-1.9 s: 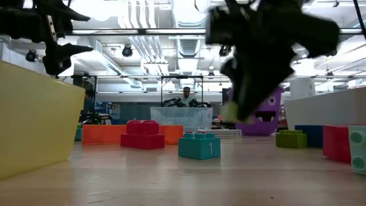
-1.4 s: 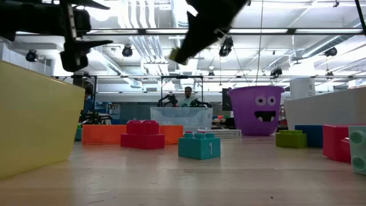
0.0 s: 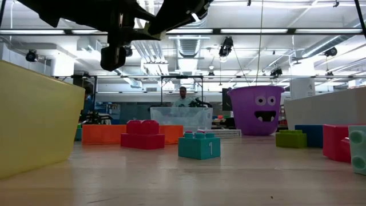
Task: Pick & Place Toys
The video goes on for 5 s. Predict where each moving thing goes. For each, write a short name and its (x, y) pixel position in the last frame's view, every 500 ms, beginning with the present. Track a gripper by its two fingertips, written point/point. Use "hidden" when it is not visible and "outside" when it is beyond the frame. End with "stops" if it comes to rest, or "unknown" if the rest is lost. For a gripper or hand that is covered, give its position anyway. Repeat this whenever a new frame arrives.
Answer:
light green toy block: (155, 30) (147, 28) (101, 20) (15, 8) hidden hidden hidden hidden hidden hidden hidden
yellow plastic bin: (33, 119) (33, 119) (33, 119) (33, 119) (34, 118) (34, 116) (34, 117) (35, 119) (44, 118) (62, 117) (66, 116)
robot's left gripper: (159, 34)/(161, 25) (157, 34)/(158, 25) (109, 11)/outside (8, 49)/outside outside (25, 132)/(12, 131) (32, 138)/(22, 137) (13, 148)/outside (16, 152)/outside (20, 153)/outside outside
robot's right gripper: (151, 32)/(155, 32) (139, 22)/(152, 29) (154, 28)/(170, 42) (168, 2)/(184, 33) (199, 37)/(211, 57) (203, 54)/(211, 62) (201, 57)/(209, 63) stops

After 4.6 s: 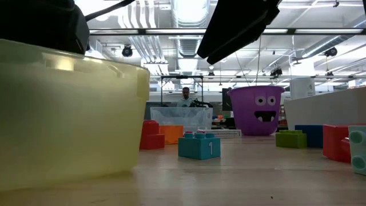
yellow plastic bin: (65, 116) (66, 116) (67, 117) (54, 117) (44, 118) (40, 117) (37, 117) stops
robot's left gripper: (13, 153)/outside outside outside outside outside outside (55, 65)/(56, 64) (64, 101)/(65, 98) (75, 110)/(72, 109) (73, 123)/(67, 123) (71, 129)/(64, 131)
robot's right gripper: (201, 57)/(210, 64) (201, 58)/(210, 64) (202, 58)/(210, 64) (202, 57)/(210, 64) (202, 57)/(210, 64) (201, 56)/(209, 63) (199, 55)/(208, 63) (200, 59)/(205, 62) (195, 67)/(199, 65) stops

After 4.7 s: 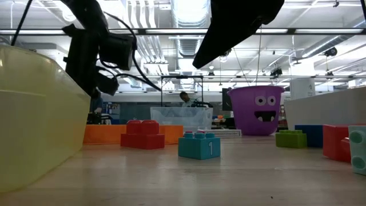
robot's left gripper: (72, 126)/(65, 128) (66, 135)/(58, 137) (66, 137)/(60, 139) (66, 128)/(61, 129) (69, 118)/(69, 118) (62, 116)/(62, 116) (64, 119)/(56, 119) (70, 130)/(60, 131) (64, 133)/(64, 133) (63, 109)/(63, 109) (26, 38)/(25, 38)

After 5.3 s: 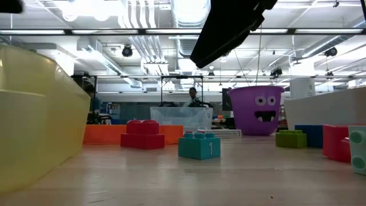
robot's left gripper: outside outside outside outside outside outside outside outside outside (4, 74)/outside (76, 103)/(86, 101)
robot's right gripper: (193, 62)/(198, 68) (189, 59)/(203, 71) (192, 63)/(204, 73) (198, 72)/(209, 80) (199, 75)/(210, 82) (199, 75)/(210, 82) (199, 75)/(210, 82) (199, 75)/(210, 82) (199, 75)/(209, 82) (195, 72)/(207, 80) (194, 70)/(206, 80)

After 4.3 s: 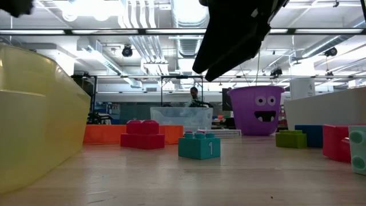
robot's left gripper: outside (68, 87)/(79, 81) (78, 117)/(89, 115) (86, 124)/(98, 123) (79, 131)/(91, 132) (79, 139)/(88, 140) (80, 139)/(84, 140) (79, 139)/(83, 139) (66, 102)/(69, 100) (59, 55)/(60, 47) outside
robot's right gripper: (196, 73)/(207, 80) (195, 71)/(206, 80) (195, 70)/(204, 79) (189, 69)/(200, 79) stops

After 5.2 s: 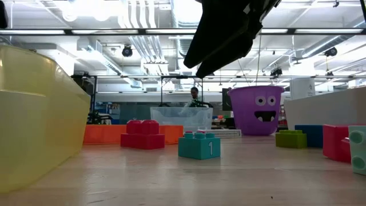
yellow plastic bin: (37, 117) (37, 117) (37, 117) (37, 117) (37, 117) (38, 108) (39, 115) (39, 119) stops
robot's left gripper: outside outside outside outside outside outside outside outside (62, 49)/(58, 26) (83, 62)/(86, 55) (84, 59)/(84, 53)
robot's right gripper: (187, 67)/(198, 77) (185, 64)/(196, 76) (185, 64)/(196, 76) (185, 64)/(196, 76) (185, 64)/(196, 76) (185, 64)/(196, 76) (185, 64)/(197, 76) (185, 64)/(197, 76) (189, 67)/(209, 87) (214, 104)/(236, 105) (218, 115)/(217, 108)

